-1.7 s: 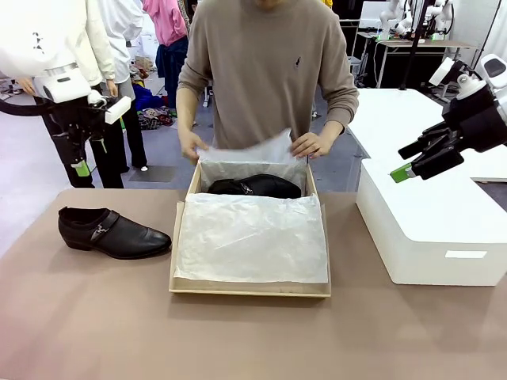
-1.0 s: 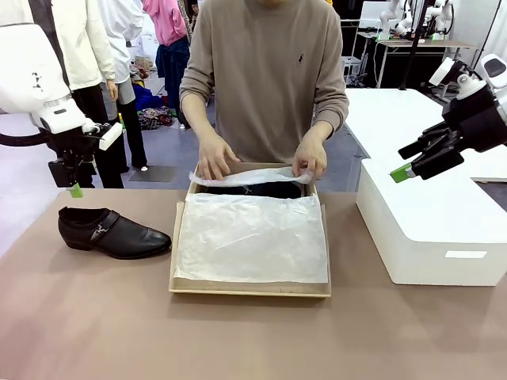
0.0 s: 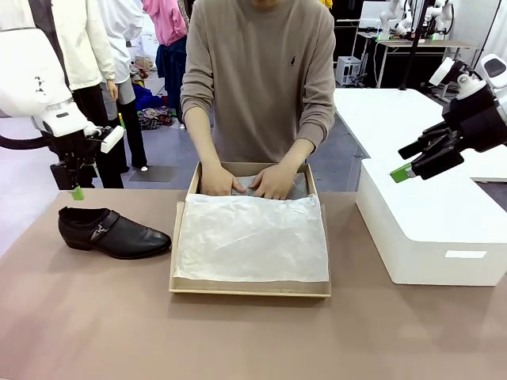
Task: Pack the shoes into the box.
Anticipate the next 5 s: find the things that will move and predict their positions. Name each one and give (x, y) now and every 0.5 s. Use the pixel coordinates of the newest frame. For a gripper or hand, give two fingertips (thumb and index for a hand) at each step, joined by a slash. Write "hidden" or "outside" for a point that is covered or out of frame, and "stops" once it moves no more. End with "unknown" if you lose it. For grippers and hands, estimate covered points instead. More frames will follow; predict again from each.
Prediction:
black leather shoe: (112, 234) (112, 234) (112, 234) (112, 234) (112, 234) (112, 234) (112, 234) (112, 233) (109, 223) (106, 197) (106, 170)
hand on the left: (245, 191)/(228, 201) (240, 193)/(227, 202) (232, 134)/(224, 154) (203, 139)/(200, 148) outside outside outside outside outside outside outside
hand on the right: (250, 188)/(255, 199) (253, 189)/(261, 201) (278, 149)/(284, 168) (308, 157)/(312, 165) outside outside outside outside outside outside outside
robot's left gripper: (79, 199)/(94, 178) (81, 214)/(93, 193) (85, 221)/(95, 200) (85, 224)/(97, 204) (86, 226)/(98, 206) (87, 228)/(99, 209) (91, 228)/(98, 218) (94, 226)/(95, 225) (92, 220)/(93, 219) (80, 191)/(81, 190) (83, 168)/(83, 168)

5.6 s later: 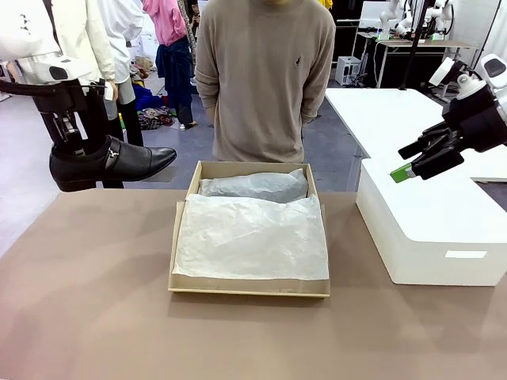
black leather shoe: (108, 163) (118, 162) (128, 161) (139, 160) (150, 160) (155, 158) (176, 153) (198, 150) (207, 150) (210, 150) (213, 150)
robot's left gripper: (83, 164)/(83, 163) (87, 166)/(87, 165) (107, 156)/(106, 156) (125, 163)/(123, 163) (133, 163)/(131, 163) (133, 164)/(131, 164) (164, 157)/(162, 158) (194, 152)/(192, 153) (201, 154)/(199, 154) (201, 154)/(199, 155) (221, 157)/(220, 158)

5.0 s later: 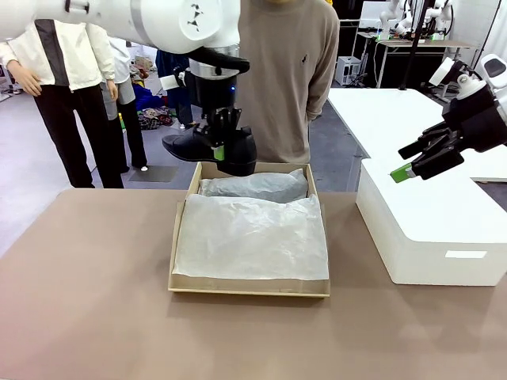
black leather shoe: (213, 150) (232, 155) (250, 160) (250, 159) (253, 167) (254, 174) (253, 179) (254, 184) (255, 189) (255, 197) (254, 208)
white tissue paper sheet: (252, 237) (252, 237) (252, 237) (252, 237) (252, 237) (252, 237) (252, 237) (253, 237) (255, 236) (258, 231) (261, 223)
robot's left gripper: (221, 157)/(220, 158) (249, 164)/(248, 165) (267, 170)/(266, 171) (266, 169)/(265, 170) (272, 175)/(271, 176) (275, 183)/(275, 185) (274, 188)/(273, 189) (276, 193)/(275, 194) (279, 198)/(279, 200) (277, 198)/(276, 201) (277, 188)/(276, 203)

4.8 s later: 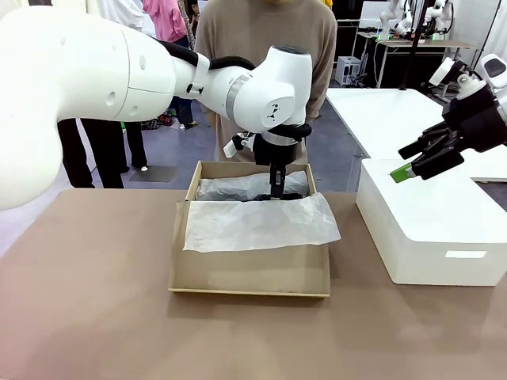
hand on the left: outside outside outside (221, 158)/(215, 163) (238, 161)/(232, 166) (243, 143)/(238, 152) (234, 178)/(225, 187) (233, 193)/(230, 202) (233, 193)/(231, 203) (233, 191)/(230, 203) (233, 189)/(228, 203)
hand on the right: outside outside outside (308, 165)/(312, 174) (292, 162)/(297, 169) (297, 147)/(299, 154) (283, 179)/(286, 188) (277, 190)/(281, 198) (275, 192)/(281, 199) (273, 194)/(280, 201) (271, 195)/(280, 203)
robot's left gripper: (276, 193)/(275, 204) (275, 169)/(273, 190) (273, 157)/(270, 180) (273, 159)/(271, 181) (274, 158)/(271, 181) (272, 146)/(252, 165) (244, 149)/(205, 156) (219, 146)/(183, 142) (220, 149)/(184, 145) (219, 148)/(184, 143) (164, 147)/(146, 137)

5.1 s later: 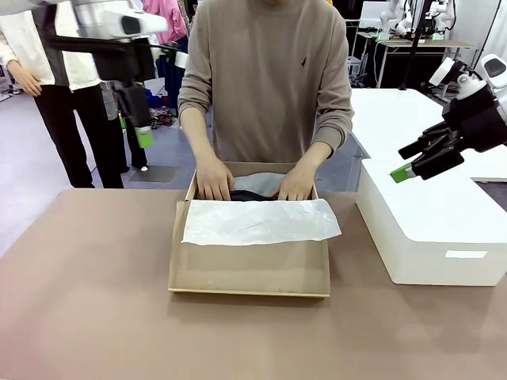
white tissue paper sheet: (261, 222) (261, 224) (259, 207) (256, 181) (255, 181) (254, 187) stops
hand on the left: (233, 188)/(228, 203) (232, 211)/(225, 237) (229, 201)/(226, 218) (236, 160)/(239, 168) (235, 157)/(235, 164) (231, 164)/(226, 173) (222, 152)/(218, 161) (202, 140)/(200, 147) (184, 157)/(181, 163) outside outside
hand on the right: (270, 196)/(280, 203) (279, 209)/(297, 233) (296, 203)/(304, 218) (291, 160)/(290, 168) (283, 155)/(285, 164) (274, 160)/(285, 172) (275, 155)/(289, 166) (295, 151)/(305, 158) (312, 171)/(317, 179) outside outside
robot's left gripper: (151, 147)/(138, 137) (100, 148)/(110, 137) (88, 159)/(103, 141) (89, 160)/(104, 141) (89, 160)/(104, 142) (89, 162)/(105, 143) (91, 179)/(103, 160) (93, 181)/(108, 162) stops

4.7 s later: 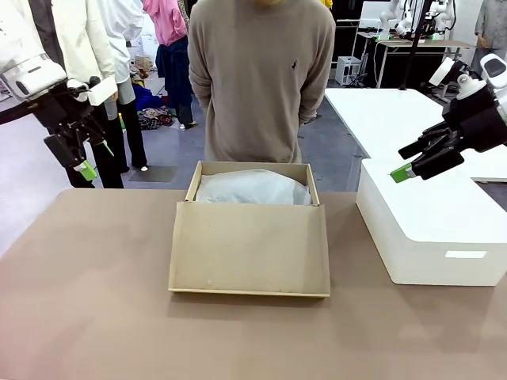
robot's left gripper: (93, 179)/(110, 159) (99, 180)/(110, 166) (106, 178)/(109, 174) (108, 175)/(108, 175) (106, 175)/(106, 175) (120, 179)/(120, 179) (133, 197)/(133, 197) (139, 205)/(139, 205) (139, 204)/(139, 204) (141, 211)/(141, 211) (158, 219)/(158, 219)

